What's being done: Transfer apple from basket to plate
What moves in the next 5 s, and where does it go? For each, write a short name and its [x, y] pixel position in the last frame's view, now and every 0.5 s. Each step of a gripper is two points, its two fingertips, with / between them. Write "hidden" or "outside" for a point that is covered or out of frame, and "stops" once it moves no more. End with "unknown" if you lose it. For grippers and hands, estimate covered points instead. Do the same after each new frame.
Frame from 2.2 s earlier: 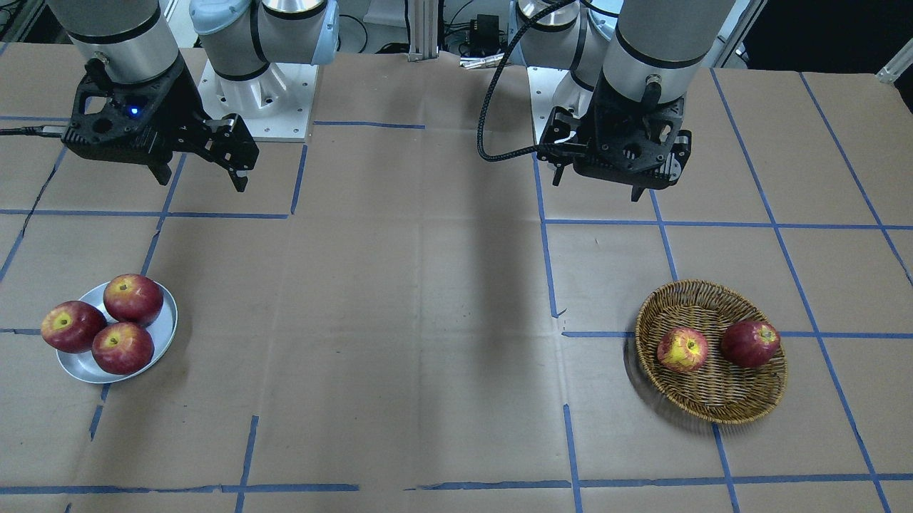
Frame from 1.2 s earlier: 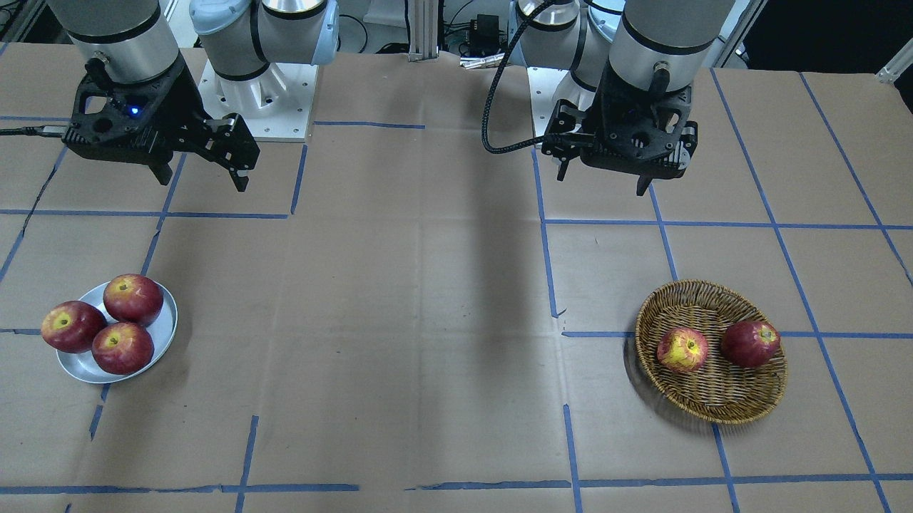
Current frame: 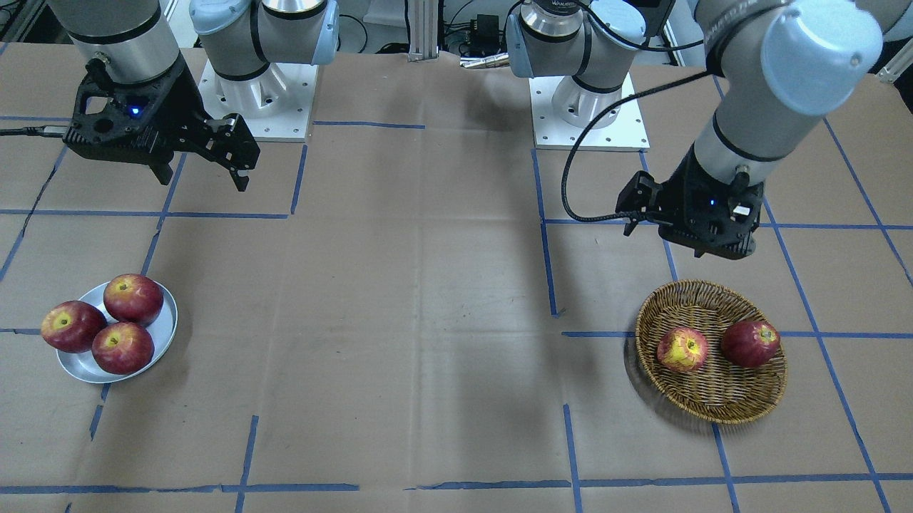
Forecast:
red-yellow apple: [683, 349] [683, 349] [683, 349] [683, 349] [672, 348] [585, 338] [499, 328] [419, 319] stops
robot's left gripper: [691, 250]/[626, 231] [709, 314]/[652, 293] [716, 345]/[664, 325] [709, 360]/[661, 342] [699, 360]/[667, 348] [650, 340]/[618, 332] [516, 324]/[484, 320] [441, 327]/[412, 322] [433, 332]/[401, 326] [452, 326]/[398, 318] [532, 275]/[471, 265]

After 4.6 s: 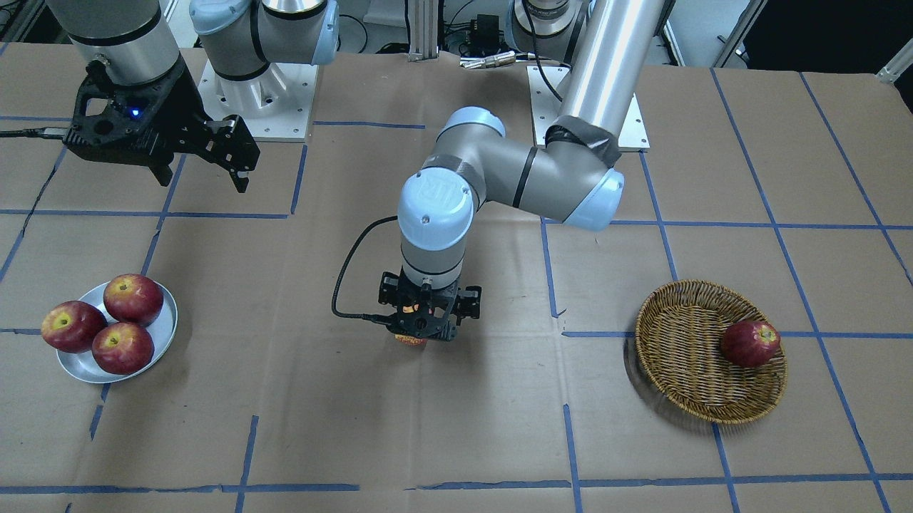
red-yellow apple: [414, 323] [414, 323] [414, 323] [414, 323] [414, 323] [414, 323] [392, 321] [279, 307] [166, 294] [71, 284] [77, 294]
robot's left gripper: [456, 322]/[402, 314] [547, 264]/[485, 254] [630, 155]/[565, 144] [639, 130]/[572, 116] [640, 137]/[573, 125] stops
robot's right gripper: [241, 185]/[172, 180] [245, 186]/[175, 179] [329, 218]/[263, 212] [411, 270]/[353, 263] [439, 310]/[387, 304] [439, 320]/[391, 314] [426, 329]/[397, 326] [348, 312]/[314, 309] [177, 289]/[138, 288] [107, 287]/[71, 289] [116, 302]/[83, 304]

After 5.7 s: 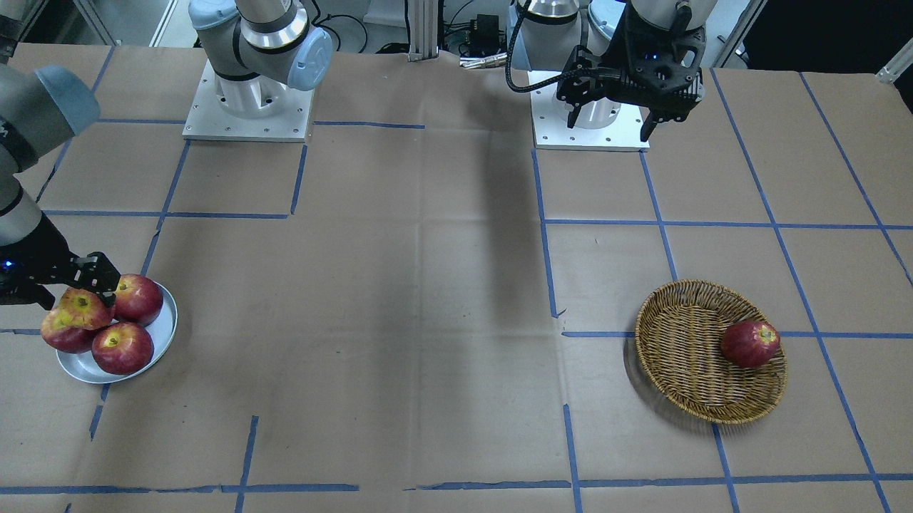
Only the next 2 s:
robot's right gripper: [110, 302]/[56, 305] [116, 289]/[47, 291] [193, 223]/[122, 219] [238, 177]/[168, 171] [240, 172]/[168, 167]

